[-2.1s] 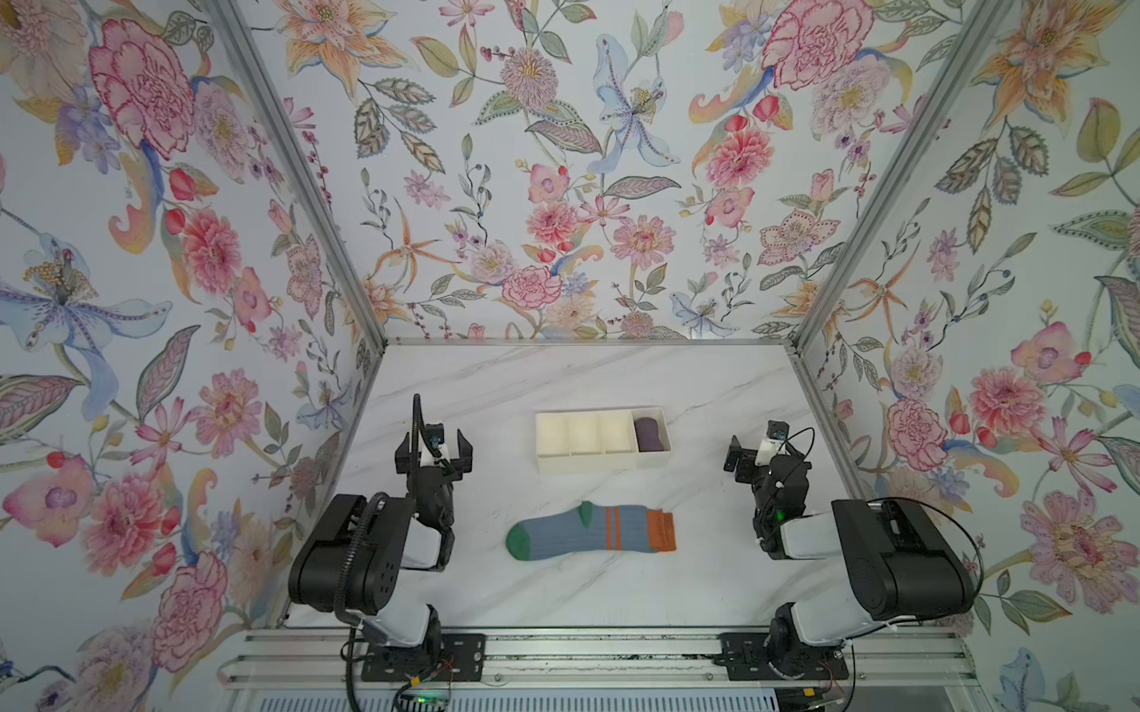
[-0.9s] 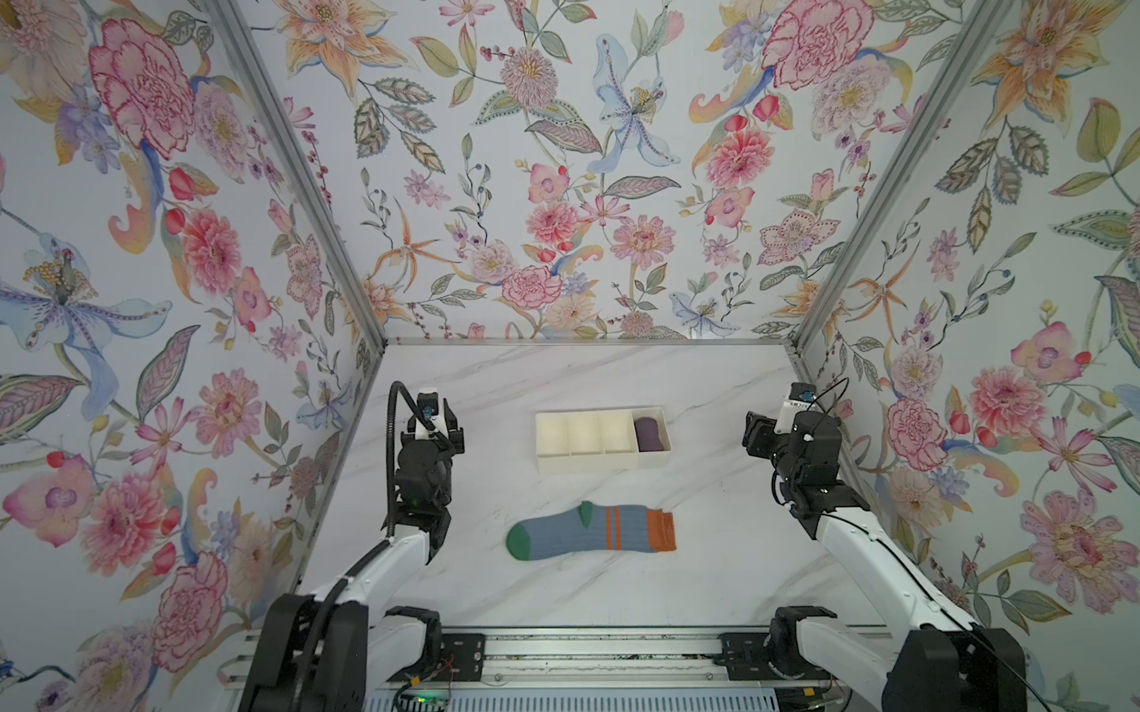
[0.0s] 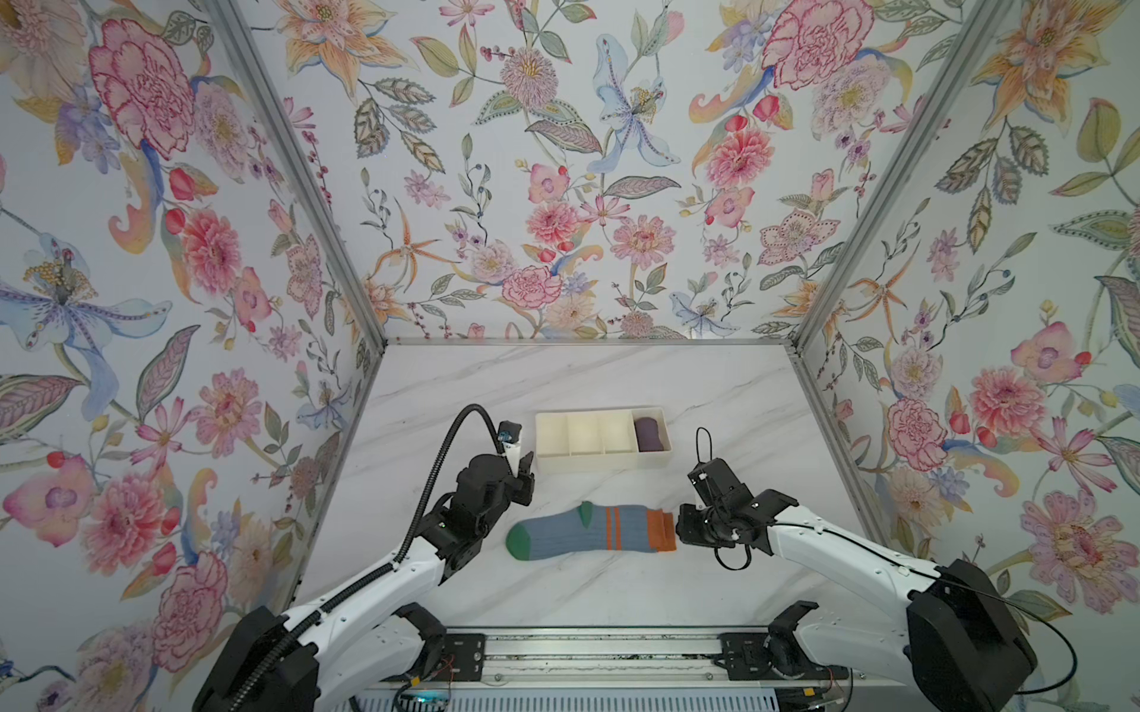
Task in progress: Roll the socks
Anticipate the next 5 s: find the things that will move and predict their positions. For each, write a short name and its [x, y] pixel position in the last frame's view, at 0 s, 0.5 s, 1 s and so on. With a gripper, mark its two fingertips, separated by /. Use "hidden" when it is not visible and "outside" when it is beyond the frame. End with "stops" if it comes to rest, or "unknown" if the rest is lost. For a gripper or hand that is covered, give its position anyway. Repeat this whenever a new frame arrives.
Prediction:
robot's left gripper: [520, 451]/[532, 455] [527, 454]/[539, 457] [527, 454]/[539, 457] [532, 457]/[541, 460] [538, 455]/[546, 457] [543, 455]/[551, 458] stops
robot's right gripper: [677, 529]/[688, 530] [671, 535]/[680, 537] [671, 538]/[678, 540] [672, 538]/[673, 539] [669, 538]/[670, 538] [665, 527]/[666, 527] [652, 522]/[653, 522] [633, 523]/[633, 523] [617, 526]/[618, 526] stops

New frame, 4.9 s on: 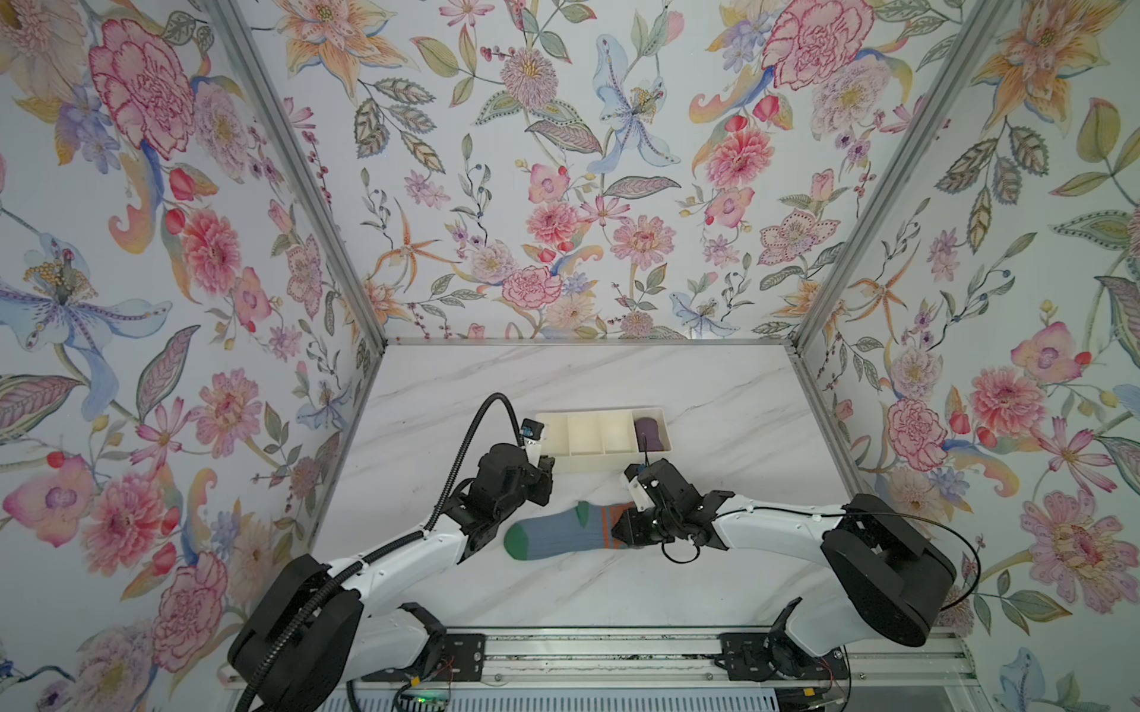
robot's left gripper: [548, 459]/[554, 461] [555, 458]/[555, 458] [593, 468]/[593, 468] [634, 504]/[634, 505] [640, 507]/[641, 507] [639, 507]/[639, 508] [632, 518]/[633, 518] [631, 520]/[631, 520] [631, 515]/[632, 516] [635, 525]/[635, 526] [628, 533]/[628, 534]
robot's right gripper: [613, 533]/[619, 532] [618, 515]/[627, 515] [652, 516]/[654, 516] [644, 523]/[646, 524] [639, 525]/[641, 526] [636, 529]/[638, 529] [634, 534]/[637, 535] [638, 531]/[645, 534] stops

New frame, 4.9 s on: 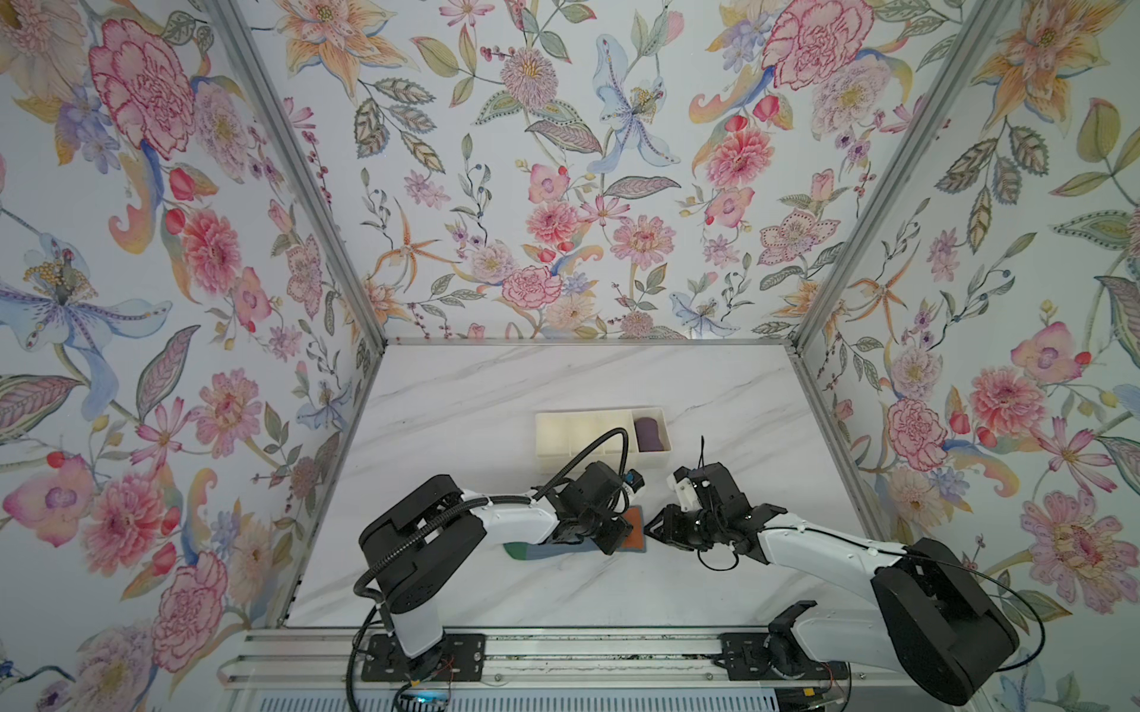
robot's left gripper: [628, 533]/[629, 534] [628, 534]/[628, 534] [628, 535]/[629, 536] [628, 535]/[628, 535] [627, 534]/[627, 534] [626, 534]/[626, 535] [626, 534]/[626, 535] [625, 535]/[626, 535] [605, 529]/[605, 530] stops

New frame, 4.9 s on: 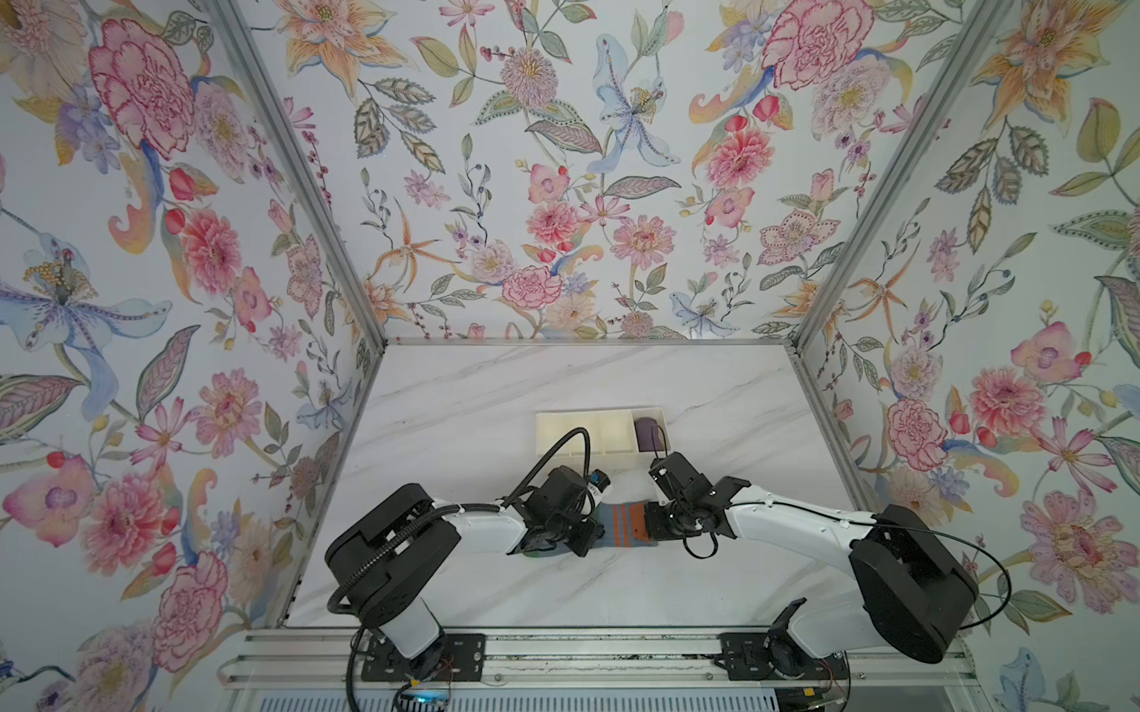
robot's left gripper: [601, 533]/[601, 533] [599, 516]/[600, 516] [572, 499]/[573, 499] [556, 502]/[557, 502] [555, 503]/[555, 503] [555, 504]/[555, 504] [555, 506]/[555, 506] [555, 509]/[555, 509] [579, 506]/[579, 506] [637, 509]/[637, 509] [643, 517]/[643, 517]
robot's right gripper: [648, 527]/[652, 527] [652, 521]/[656, 520] [654, 518]/[658, 517] [643, 518]/[648, 515] [633, 521]/[641, 517] [624, 523]/[633, 518] [620, 530]/[631, 524] [623, 526]/[638, 523] [631, 507]/[643, 505] [665, 507]/[671, 508] [648, 514]/[651, 515]

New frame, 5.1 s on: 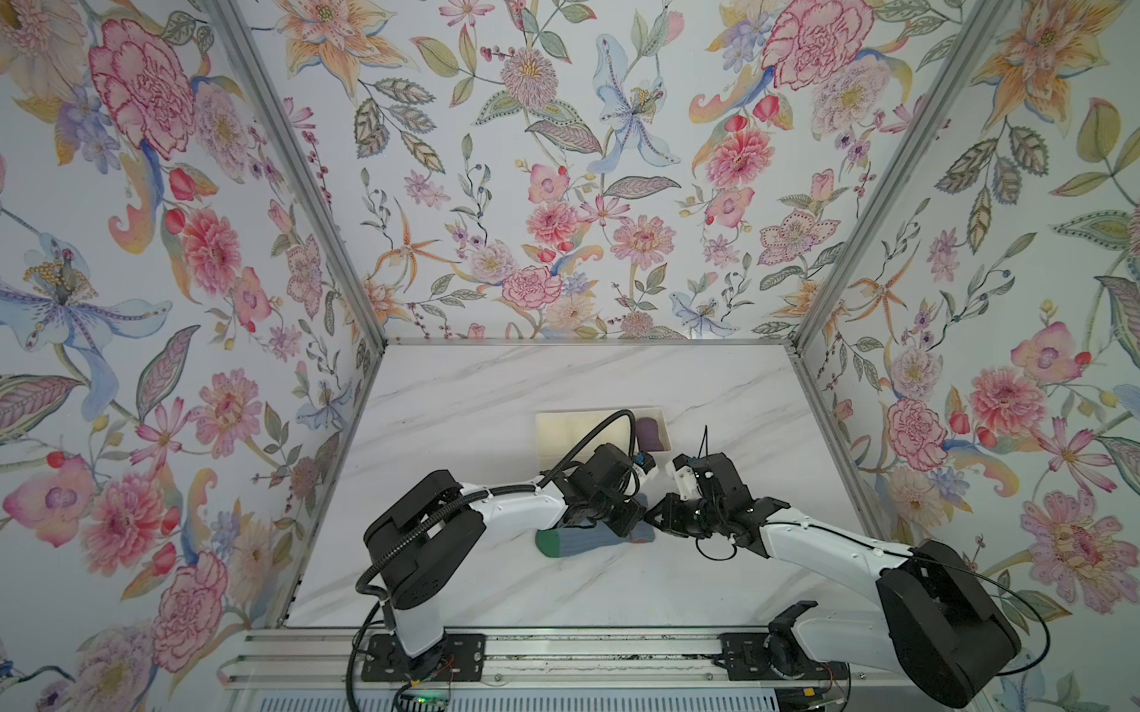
robot's left gripper: [643, 516]/[643, 516] [637, 511]/[637, 512] [630, 512]/[630, 512] [626, 513]/[626, 513] [626, 513]/[627, 513] [626, 513]/[627, 514] [626, 513]/[626, 514] [625, 514]/[625, 514] [624, 514]/[625, 514] [624, 514]/[625, 514] [619, 501]/[620, 501]

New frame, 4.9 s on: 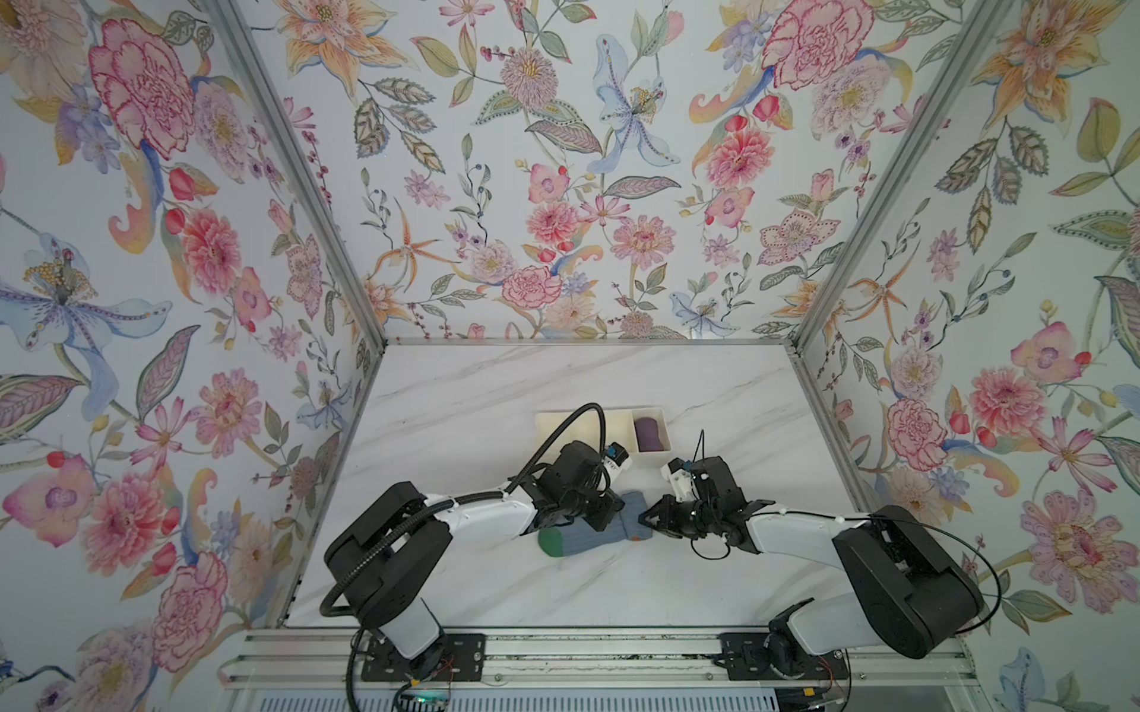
blue, green and orange socks: [598, 523] [600, 523] [604, 522] [614, 522] [622, 522] [626, 522] [623, 523] [619, 525] stops
robot's left gripper: [621, 505]/[622, 505] [597, 521]/[597, 521] [595, 521]/[595, 521] [597, 523]/[597, 523] [601, 523]/[601, 523] [602, 520]/[602, 521] [595, 506]/[595, 506] [580, 502]/[580, 502] stops
robot's right gripper: [640, 519]/[642, 520] [641, 519]/[643, 520] [648, 514]/[650, 515] [662, 514]/[664, 514] [662, 510]/[665, 510] [666, 510]/[669, 509] [656, 507]/[665, 504] [644, 508]/[654, 503] [633, 511]/[643, 506] [624, 519]/[633, 514] [622, 529]/[631, 524]

